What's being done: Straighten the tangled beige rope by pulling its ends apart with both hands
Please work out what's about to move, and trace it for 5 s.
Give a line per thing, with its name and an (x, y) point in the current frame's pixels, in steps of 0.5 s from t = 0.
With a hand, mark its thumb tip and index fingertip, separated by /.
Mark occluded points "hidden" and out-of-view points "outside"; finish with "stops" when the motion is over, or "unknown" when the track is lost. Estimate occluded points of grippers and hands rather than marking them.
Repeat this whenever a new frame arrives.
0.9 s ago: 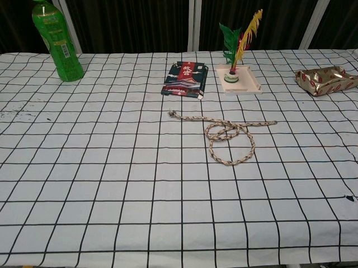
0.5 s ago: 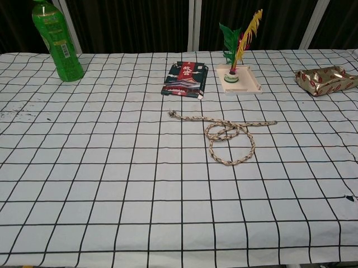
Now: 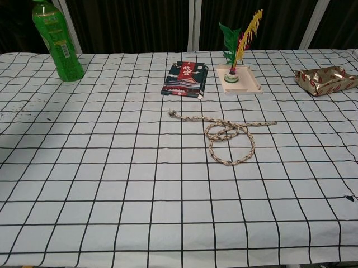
beige braided rope: (225, 133) (225, 133) (225, 133) (225, 133) (225, 133) (225, 133) (218, 130) (201, 128) (198, 128) stops
left robot hand: outside (139, 91)/(154, 75) (176, 115)/(184, 104) (181, 119)/(186, 111) (184, 122)/(186, 116) (186, 119)/(187, 116) (161, 105)/(163, 102) (112, 111)/(114, 107) (103, 112)/(105, 109) stops
right robot hand: outside outside outside outside outside outside outside (339, 106)/(306, 71) (277, 116)/(262, 103) (256, 124)/(249, 116) (256, 124)/(251, 119)

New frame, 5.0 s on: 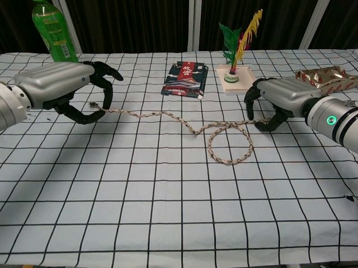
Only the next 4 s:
beige braided rope: (198, 128) (197, 128) (190, 124) (172, 113) (178, 116) (181, 130) (184, 132) (188, 131) (188, 131)
left robot hand: (104, 112)/(106, 108) (102, 113)/(104, 110) (78, 104)/(80, 101) (16, 92)/(17, 88) (7, 109)/(9, 105) (18, 118)/(20, 114) (21, 121)/(26, 113) (15, 116)/(30, 88) outside
right robot hand: (256, 124)/(251, 119) (255, 122)/(252, 119) (273, 108)/(269, 105) (329, 86)/(326, 82) (353, 104)/(350, 100) (348, 121)/(344, 117) (345, 127)/(339, 118) (357, 114)/(346, 86) outside

